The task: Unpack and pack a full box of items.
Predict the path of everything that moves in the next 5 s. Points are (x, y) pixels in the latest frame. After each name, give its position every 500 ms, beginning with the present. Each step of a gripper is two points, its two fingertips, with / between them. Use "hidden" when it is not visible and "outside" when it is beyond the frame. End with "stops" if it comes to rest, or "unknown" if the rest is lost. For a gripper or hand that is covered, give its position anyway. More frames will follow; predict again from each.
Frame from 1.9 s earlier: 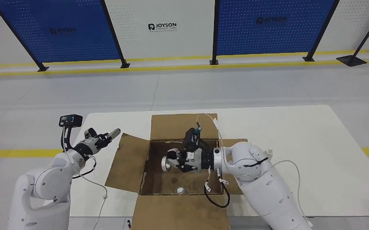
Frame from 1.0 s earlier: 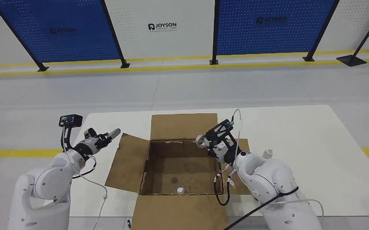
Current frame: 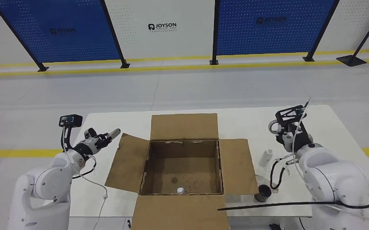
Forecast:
white tape roll: (275, 127) (276, 148) (277, 169) (277, 186) (276, 187) (275, 188) (275, 188) (275, 188) hidden hidden hidden
right gripper: (274, 131)/(278, 126) (275, 150)/(279, 146) (275, 170)/(279, 166) (275, 185)/(279, 182) (272, 186)/(278, 182) (268, 178)/(284, 173) (249, 157)/(265, 155) (209, 153)/(224, 150) (175, 176)/(190, 162) (171, 182)/(186, 166) (172, 187)/(188, 171)

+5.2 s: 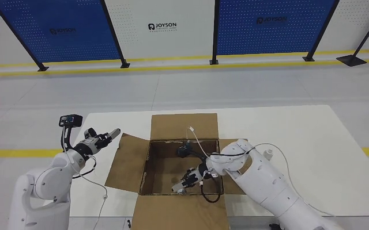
blue spray can: (181, 191) (181, 191) (181, 191) (181, 191) (181, 191) (180, 191) (181, 190) (183, 188) stops
right gripper: (172, 190)/(188, 174) (172, 191)/(188, 178) (172, 193)/(187, 179) (174, 188)/(187, 176) (175, 184)/(187, 172) (176, 189)/(186, 180) (176, 190)/(184, 182) (174, 188)/(183, 180) (173, 186)/(181, 177) (170, 186)/(180, 178) (169, 190)/(180, 183)

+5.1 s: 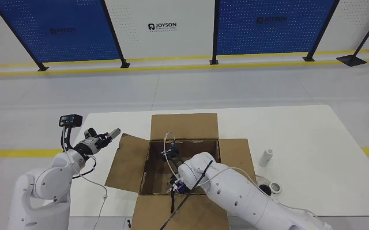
blue spray can: (183, 187) (185, 189) (187, 186) (186, 184) (185, 186) (184, 187) (183, 187) (182, 187) (180, 185) (176, 179) (175, 171)
right gripper: (168, 191)/(180, 184) (168, 192)/(187, 187) (167, 188)/(190, 182) (167, 185)/(191, 180) (168, 189)/(191, 184) (169, 190)/(189, 185) (170, 189)/(186, 184) (172, 188)/(185, 183) (171, 185)/(183, 180) (167, 176)/(179, 171) (165, 167)/(177, 158)

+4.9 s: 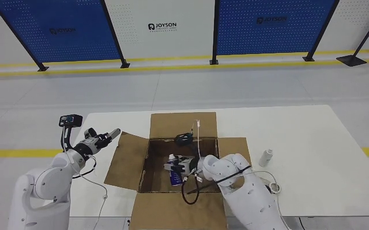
blue spray can: (175, 171) (175, 172) (181, 158) (189, 158) (219, 129) (268, 133) (285, 145) (299, 156) (308, 172) (299, 177) (294, 181)
right gripper: (164, 167)/(177, 158) (165, 167)/(179, 158) (172, 152)/(187, 143) (179, 152)/(194, 142) (212, 121)/(229, 115) (262, 122)/(281, 120) (280, 133)/(299, 133) (295, 144)/(313, 145) (303, 161)/(319, 162) (293, 166)/(309, 168) (289, 168)/(307, 169)

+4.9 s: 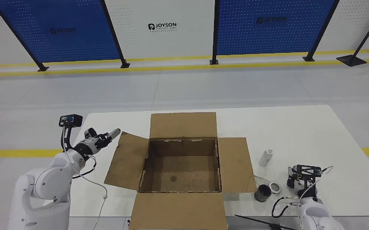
white spray bottle: (266, 158) (266, 158) (266, 158) (266, 158) (266, 158) (265, 157) (264, 157) (273, 134) (258, 127) (203, 151) (191, 155)
right gripper: (289, 168)/(305, 169) (285, 168)/(313, 171) (284, 166)/(316, 167) (274, 145)/(306, 145) (255, 152)/(277, 148) (256, 152)/(274, 149) (256, 152)/(271, 149) (264, 130)/(281, 126) (248, 124)/(266, 119) (194, 151)/(209, 143) (182, 155)/(197, 146)

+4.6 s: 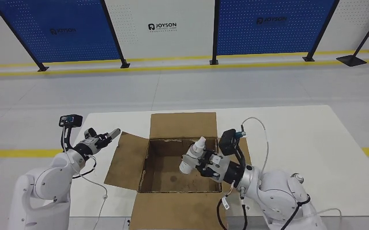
white spray bottle: (192, 156) (190, 154) (189, 152) (175, 154) (169, 159) (170, 164) (180, 169) (186, 171) (186, 171) (183, 171) (183, 171)
right gripper: (183, 156)/(198, 148) (181, 154)/(196, 146) (180, 152)/(195, 144) (167, 154)/(180, 147) (163, 160)/(175, 154) (159, 165)/(175, 156) (154, 162)/(176, 151) (169, 154)/(190, 145) (213, 154)/(229, 145) (223, 145)/(241, 138) (241, 153)/(258, 147)

